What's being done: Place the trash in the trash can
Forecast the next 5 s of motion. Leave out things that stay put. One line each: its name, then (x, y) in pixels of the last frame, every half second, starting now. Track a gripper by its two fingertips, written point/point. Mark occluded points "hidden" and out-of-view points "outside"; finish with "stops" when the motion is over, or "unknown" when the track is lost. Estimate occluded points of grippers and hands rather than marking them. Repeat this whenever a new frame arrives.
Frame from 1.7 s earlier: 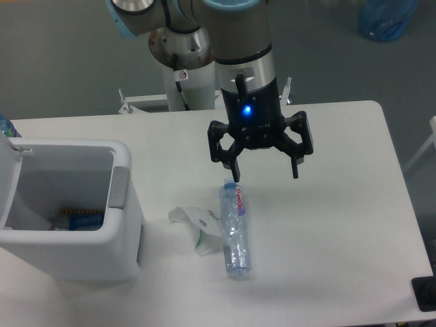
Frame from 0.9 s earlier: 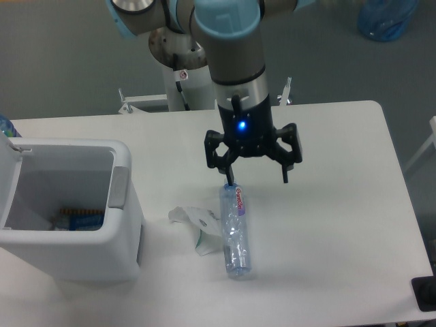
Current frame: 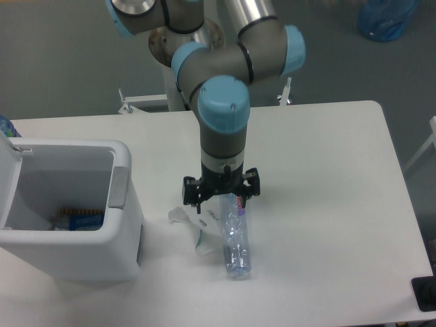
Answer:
crumpled white plastic wrapper: (200, 228) (200, 228) (200, 228) (201, 222) (200, 216) (198, 214) (196, 216) (182, 214) (131, 197) (79, 190) (63, 192)
gripper: (241, 205)/(201, 211) (228, 218)/(190, 223) (227, 222)/(191, 229) (218, 224)/(198, 228) (214, 224)/(208, 225) (210, 223)/(209, 223) (209, 232)/(209, 232) (214, 218)/(214, 218) (153, 201)/(153, 201) (100, 191)/(100, 191) (102, 197)/(61, 182)

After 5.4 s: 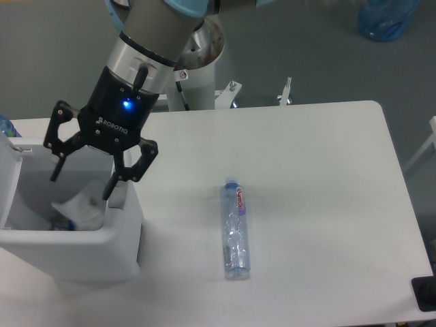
gripper: (112, 194)/(52, 173) (146, 197)/(86, 179) (236, 214)/(181, 214) (280, 240)/(232, 245) (277, 262)/(233, 263) (271, 264)/(231, 264) (261, 263)/(223, 263) (258, 264)/(220, 263) (257, 264)/(221, 264) (252, 264)/(225, 264) (249, 265)/(226, 264)

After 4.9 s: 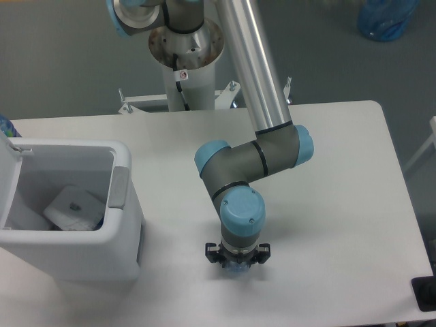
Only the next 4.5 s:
clear plastic water bottle: (236, 230) (236, 230) (238, 231) (236, 228) (234, 224) (217, 220) (149, 213) (82, 205) (68, 212) (47, 220)
gripper: (250, 265)/(226, 264) (249, 264)/(227, 264) (252, 267)/(230, 266) (267, 277)/(241, 276) (283, 283)/(250, 281) (232, 250)/(193, 247) (158, 241)/(115, 235) (96, 244)/(53, 236) (87, 243)/(20, 226) (150, 235)/(85, 226)

